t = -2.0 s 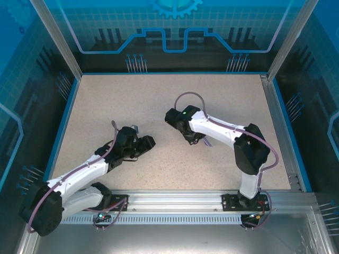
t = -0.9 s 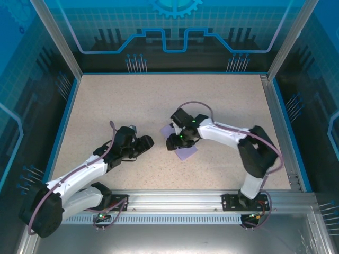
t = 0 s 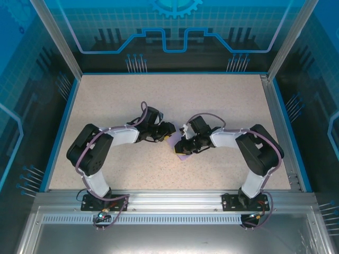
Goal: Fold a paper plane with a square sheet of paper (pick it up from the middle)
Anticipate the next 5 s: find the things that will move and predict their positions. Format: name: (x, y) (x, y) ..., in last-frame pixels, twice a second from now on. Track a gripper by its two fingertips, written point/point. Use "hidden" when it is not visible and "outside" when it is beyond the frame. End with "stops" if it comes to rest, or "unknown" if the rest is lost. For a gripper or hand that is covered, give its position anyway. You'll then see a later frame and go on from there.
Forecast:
robot's left gripper: (170, 135)/(175, 131) (169, 138)/(173, 135) (169, 138)/(173, 135) (169, 137)/(173, 134) (168, 136)/(174, 132) (166, 133)/(172, 130) (164, 128)/(171, 124) (168, 142)/(175, 139) (168, 142)/(175, 139) (167, 144)/(174, 141) (164, 149)/(171, 146)
robot's right gripper: (174, 152)/(175, 153) (177, 158)/(178, 159) (183, 164)/(185, 164) (181, 151)/(184, 152) (179, 156)/(181, 157) (175, 158)/(177, 159) (185, 141)/(190, 144) (186, 143)/(192, 145) (181, 143)/(187, 145) (180, 143)/(185, 144) (178, 141)/(183, 142)

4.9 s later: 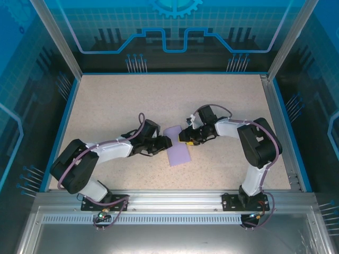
robot's left gripper: (164, 149)/(171, 145) (164, 150)/(171, 146) (168, 151)/(178, 150) (178, 159)/(190, 166) (173, 155)/(184, 161) (176, 156)/(180, 158) (178, 159)/(179, 160) (175, 160)/(176, 160) stops
robot's right gripper: (178, 141)/(183, 143) (181, 141)/(182, 142) (180, 139)/(183, 141) (178, 135)/(181, 137) (179, 137)/(182, 139) (179, 137)/(182, 139) (181, 137)/(185, 139) (186, 133)/(188, 134) (178, 138)/(180, 139) (180, 140)/(186, 144) (176, 142)/(182, 146)

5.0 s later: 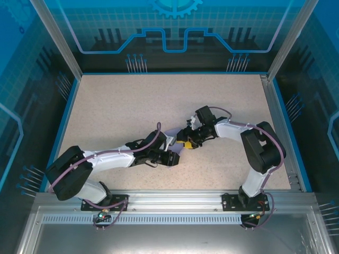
robot's left gripper: (174, 160)/(179, 161) (174, 158)/(181, 159) (175, 161)/(184, 165) (170, 161)/(180, 167) (168, 162)/(179, 168) (170, 159)/(180, 165) (170, 157)/(176, 161) (172, 160)/(175, 161) (172, 159)/(176, 161) (173, 157)/(178, 159) (173, 155)/(178, 157)

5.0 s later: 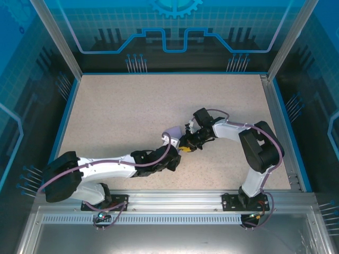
robot's left gripper: (173, 155)/(178, 157) (177, 156)/(177, 156) (174, 154)/(174, 155) (170, 154)/(171, 154) (169, 155)/(169, 155) (170, 152)/(170, 152) (167, 154)/(168, 154) stops
robot's right gripper: (178, 148)/(180, 150) (178, 148)/(180, 150) (181, 146)/(184, 148) (179, 136)/(181, 137) (178, 140)/(180, 140) stops

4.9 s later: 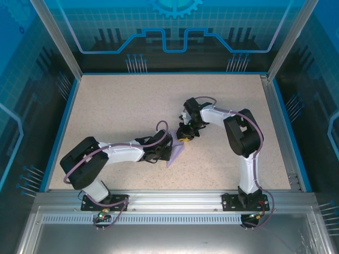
robot's right gripper: (179, 140)/(181, 141) (179, 140)/(181, 141) (179, 140)/(181, 141) (179, 140)/(181, 141) (179, 140)/(181, 141) (179, 140)/(181, 141) (179, 140)/(181, 141) (178, 140)/(181, 141) (189, 139)/(189, 139) (178, 163)/(178, 163) (169, 164)/(169, 164)

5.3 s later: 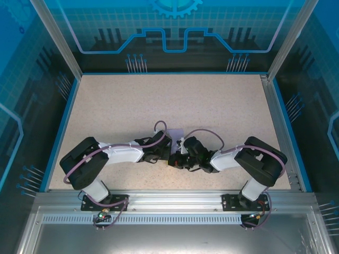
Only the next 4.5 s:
robot's right gripper: (167, 162)/(167, 162) (167, 164)/(167, 164) (171, 157)/(171, 157) (170, 156)/(170, 156) (172, 158)/(172, 158) (175, 148)/(175, 148) (177, 152)/(177, 152) (180, 147)/(180, 147) (181, 147)/(181, 147) (181, 142)/(181, 142)

